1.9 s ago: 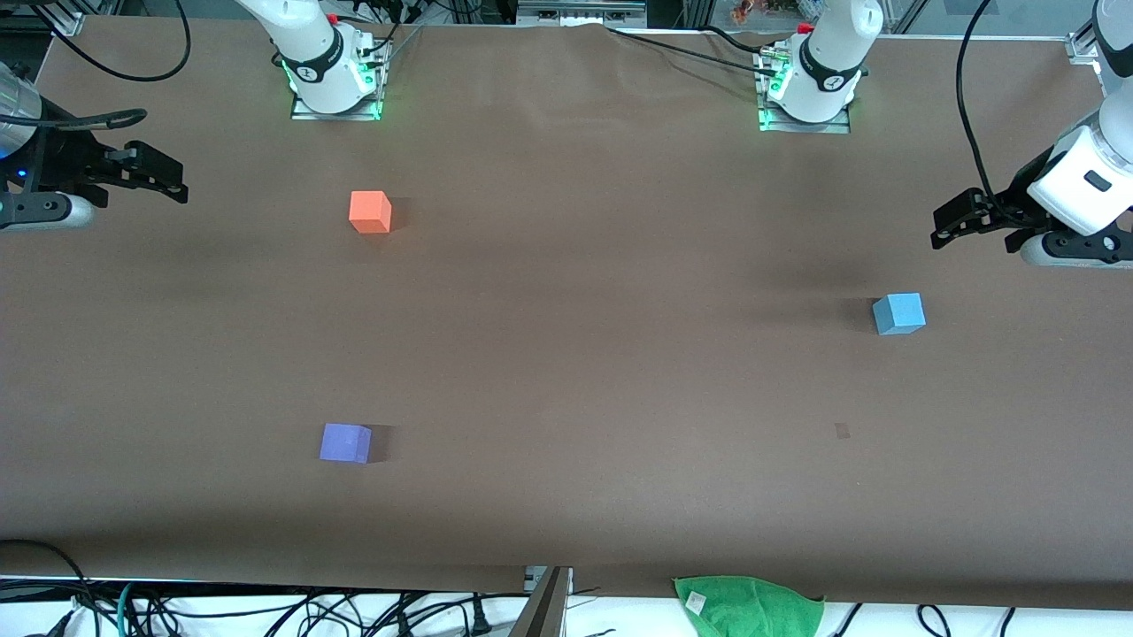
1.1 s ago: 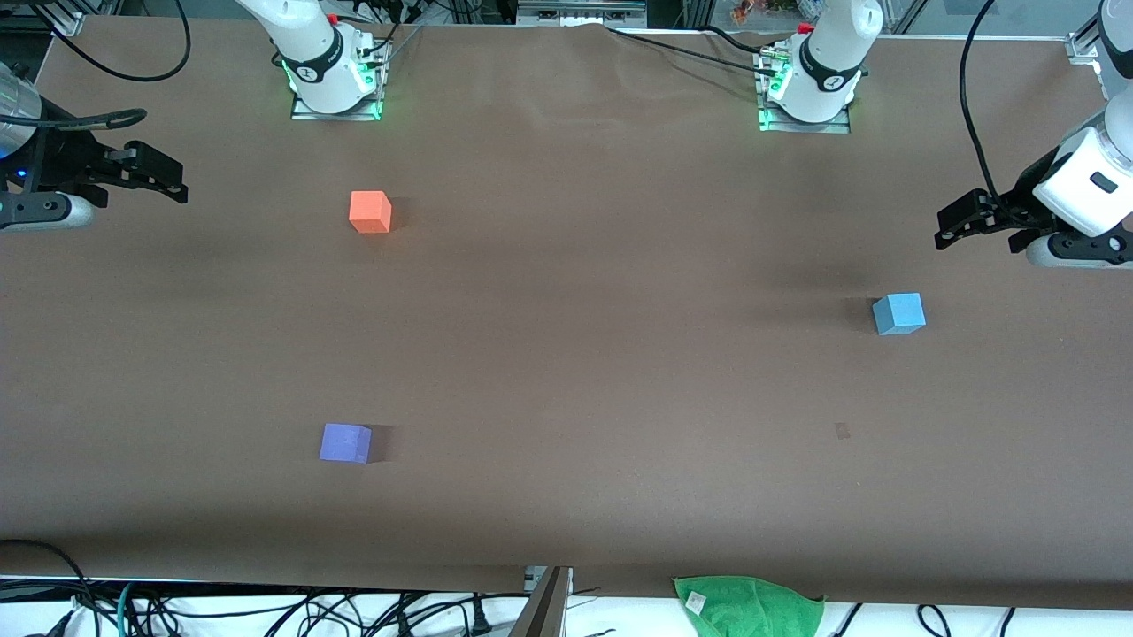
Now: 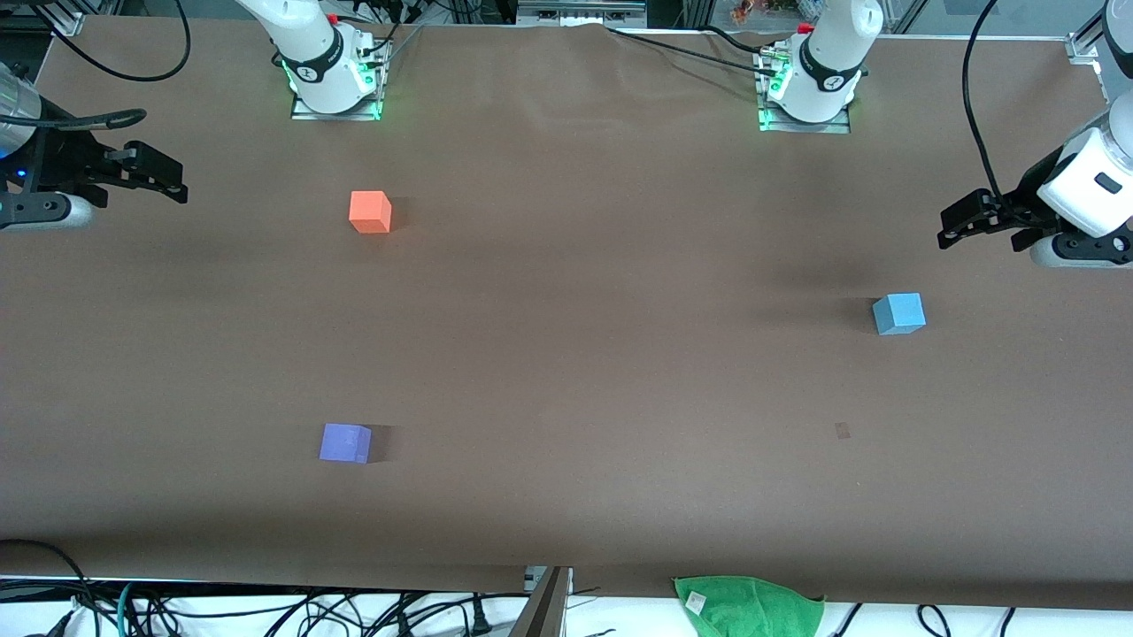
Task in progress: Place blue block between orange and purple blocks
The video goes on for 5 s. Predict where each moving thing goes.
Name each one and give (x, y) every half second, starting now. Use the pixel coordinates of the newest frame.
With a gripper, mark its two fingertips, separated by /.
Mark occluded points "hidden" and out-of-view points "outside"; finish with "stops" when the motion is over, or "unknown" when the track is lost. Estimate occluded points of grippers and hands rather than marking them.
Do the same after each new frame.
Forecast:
robot's left gripper: (943, 242)/(1009, 244) (942, 242)/(1008, 244) (942, 242)/(1009, 244) (947, 247)/(1014, 248) (955, 256)/(1020, 254) (934, 267)/(988, 262) (897, 310)/(947, 308) (879, 313)/(925, 311) (885, 315)/(913, 315) (830, 291)/(861, 299) (649, 286)/(677, 294)

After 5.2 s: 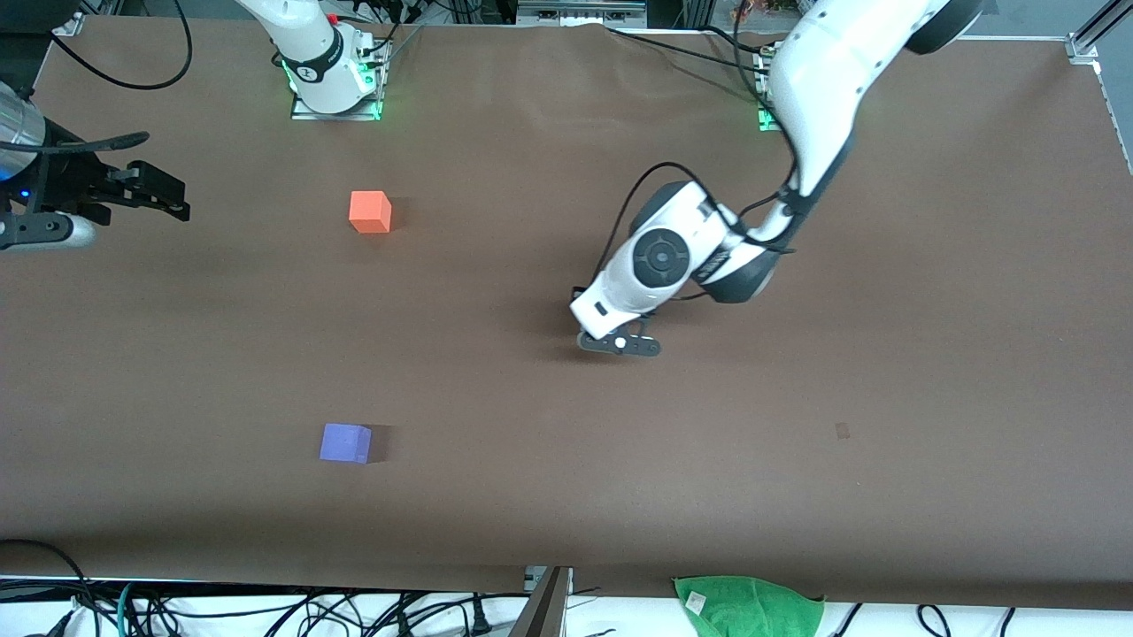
blue block: hidden hidden (579, 317) (579, 317) (579, 317) (579, 317) (579, 317) (579, 317) (578, 318) (566, 331) (470, 328)
robot's left gripper: (594, 305)/(620, 309) (561, 309)/(594, 309) (577, 304)/(626, 302) (726, 293)/(782, 279) (798, 301)/(854, 296) (885, 297)/(948, 308) (947, 267)/(1020, 276) (944, 254)/(1015, 262) stops
robot's right gripper: (111, 217)/(183, 213) (121, 226)/(191, 222) (146, 241)/(214, 236) (261, 257)/(325, 254) (429, 281)/(486, 282) (521, 296)/(572, 299) (549, 304)/(596, 307) (553, 315)/(599, 318) (557, 318)/(596, 320) (555, 332)/(585, 334) (453, 330)/(485, 334)

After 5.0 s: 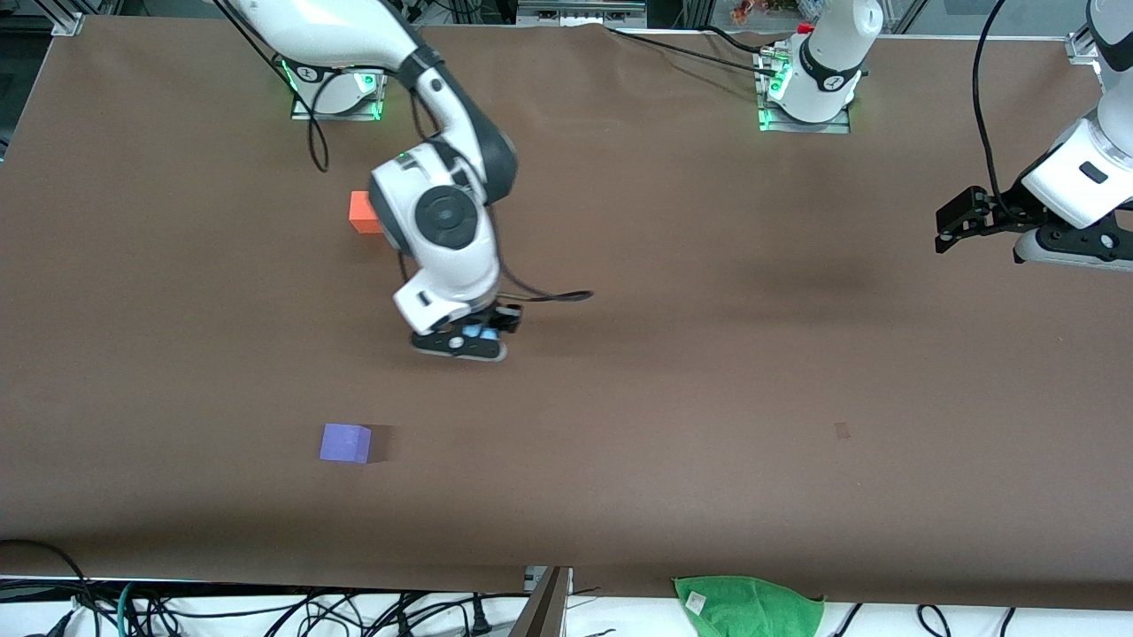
blue block: (480, 327) (377, 329) (363, 317) stops
robot's right gripper: (464, 329)/(496, 334) (361, 329)/(392, 330) (344, 317)/(373, 319) (341, 318)/(369, 317) (344, 318)/(370, 317) (324, 321)/(372, 318) (243, 303)/(303, 295) (188, 257)/(256, 249) (165, 235)/(235, 228) (112, 207)/(187, 201) (112, 179)/(185, 174)

